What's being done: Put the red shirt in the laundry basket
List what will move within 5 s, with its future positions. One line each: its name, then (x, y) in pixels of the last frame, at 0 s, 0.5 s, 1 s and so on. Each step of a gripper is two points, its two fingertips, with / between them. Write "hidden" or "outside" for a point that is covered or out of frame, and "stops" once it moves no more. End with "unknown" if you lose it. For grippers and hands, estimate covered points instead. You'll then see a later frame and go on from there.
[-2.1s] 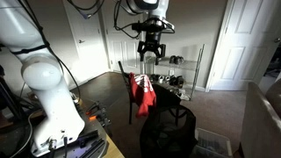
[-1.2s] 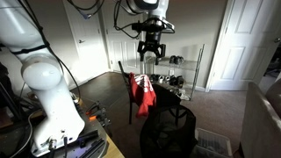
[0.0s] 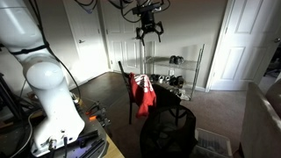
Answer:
gripper: (160, 42)/(145, 46) (166, 44)/(151, 48) (165, 43)/(150, 47) (155, 36)/(143, 41) (148, 40)/(140, 44) (149, 51)/(142, 53) (150, 55)/(143, 56) (146, 60)/(140, 61) (142, 74)/(138, 74) (141, 79)/(138, 79) (139, 75)/(136, 76)

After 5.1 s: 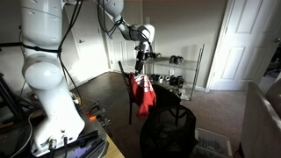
gripper: (139, 75)/(136, 76) (138, 75)/(136, 75) (138, 76)/(136, 77) (138, 76)/(137, 77) (138, 77)/(138, 77) (139, 74)/(138, 74) (140, 72)/(139, 72) (140, 75)/(139, 76) (141, 76)/(140, 77) (141, 75)/(141, 75) (141, 69)/(140, 69)

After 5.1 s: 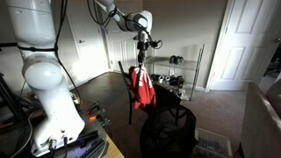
red shirt with white lettering: (143, 88) (142, 83) (146, 83) (152, 86) (158, 88) (160, 89) (160, 91) (162, 99) (165, 113) (168, 128) (168, 131)
gripper: (140, 68)/(140, 68) (139, 60)/(139, 60) (146, 57)/(146, 57) (157, 61)/(157, 61) (164, 62)/(164, 62) (165, 60)/(165, 60) (165, 62)/(165, 62) (167, 63)/(166, 63) (174, 61)/(173, 62) (177, 61)/(169, 62) (175, 60)/(161, 60)

